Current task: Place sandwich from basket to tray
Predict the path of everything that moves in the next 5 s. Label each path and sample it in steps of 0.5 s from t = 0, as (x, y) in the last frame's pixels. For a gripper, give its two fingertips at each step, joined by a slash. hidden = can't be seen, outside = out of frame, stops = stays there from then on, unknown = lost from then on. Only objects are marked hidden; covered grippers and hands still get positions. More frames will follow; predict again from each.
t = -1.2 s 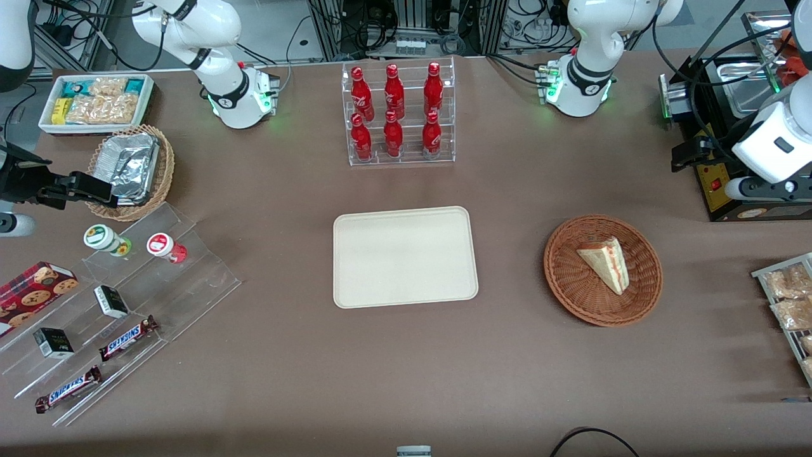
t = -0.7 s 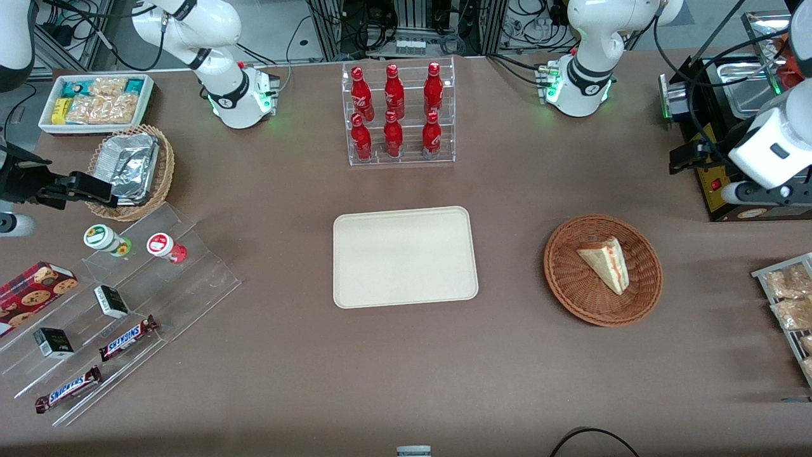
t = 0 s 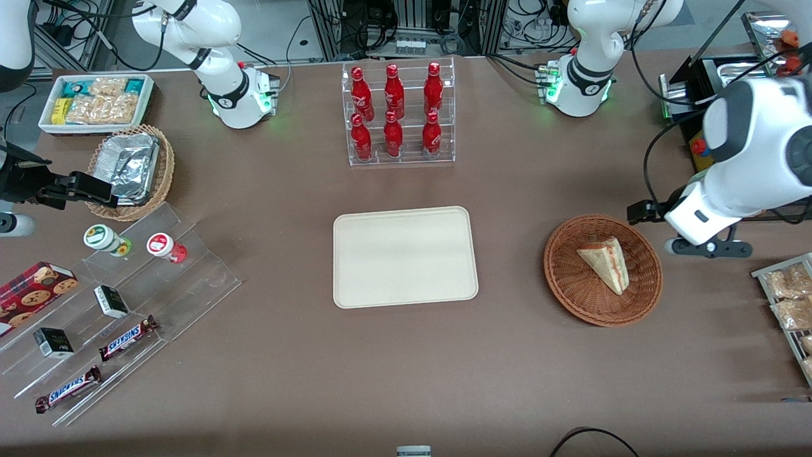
triangular sandwich: (606, 263) (606, 263) (606, 263) (606, 263) (606, 263) (605, 261) (600, 256) (558, 250) (504, 245) (449, 249) (414, 254)
gripper: (632, 221)/(676, 222) (613, 240)/(652, 240) (607, 252)/(640, 240) (607, 262)/(632, 241) (600, 262)/(624, 241) (594, 263)/(613, 246) (597, 250)/(605, 244) (561, 232)/(566, 230) (501, 222)/(508, 221) (444, 224)/(449, 223) (406, 233)/(412, 232)

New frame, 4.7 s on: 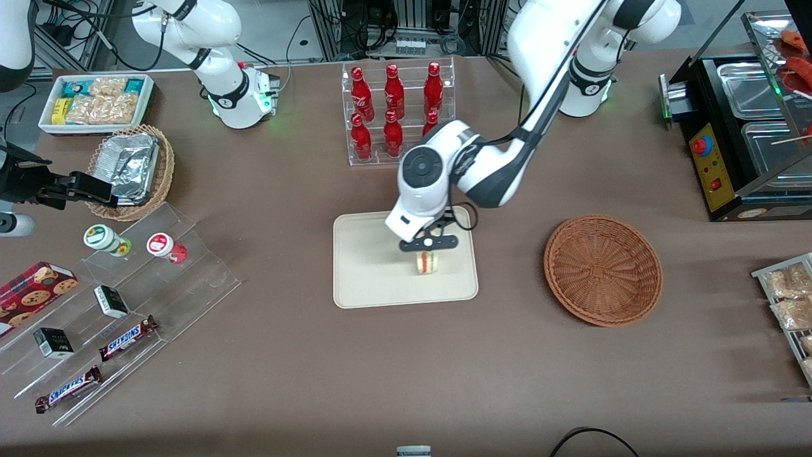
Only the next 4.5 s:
triangular sandwich: (426, 253) (402, 255) stops
gripper: (425, 230)/(430, 229) (399, 235)/(405, 234) (396, 238)/(401, 237) (398, 240)/(403, 238) (390, 242)/(409, 237) (378, 235)/(413, 226) (395, 225)/(434, 220) (449, 227)/(490, 228) (510, 223)/(552, 231) (566, 197)/(611, 206)

